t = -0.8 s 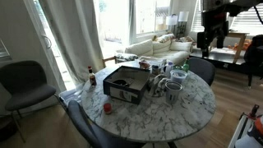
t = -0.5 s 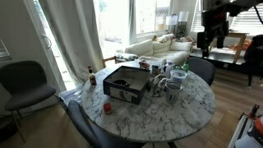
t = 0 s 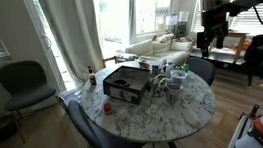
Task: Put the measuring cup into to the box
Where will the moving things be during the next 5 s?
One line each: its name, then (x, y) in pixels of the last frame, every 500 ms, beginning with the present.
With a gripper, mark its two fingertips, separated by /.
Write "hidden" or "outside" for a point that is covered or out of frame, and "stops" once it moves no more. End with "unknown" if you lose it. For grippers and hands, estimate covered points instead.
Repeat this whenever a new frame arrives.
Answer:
gripper: (218, 49)/(205, 57) (213, 77)/(204, 87) (213, 87)/(205, 99) (187, 106)/(176, 116) (157, 126)/(148, 143) (149, 119)/(140, 136) (137, 115)/(126, 128) (138, 109)/(131, 122) (134, 113)/(128, 122) (131, 116)/(126, 122) (129, 117)/(126, 119)

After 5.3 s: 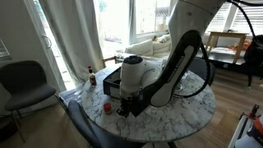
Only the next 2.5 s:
small white measuring cup: (124, 113) (112, 97) (113, 77) (119, 64) (121, 74) (121, 77)
gripper: (126, 115)/(125, 116) (115, 99)/(114, 99) (115, 80)/(114, 80) (122, 64)/(121, 64) (121, 74)/(120, 74) (124, 74)/(120, 74)

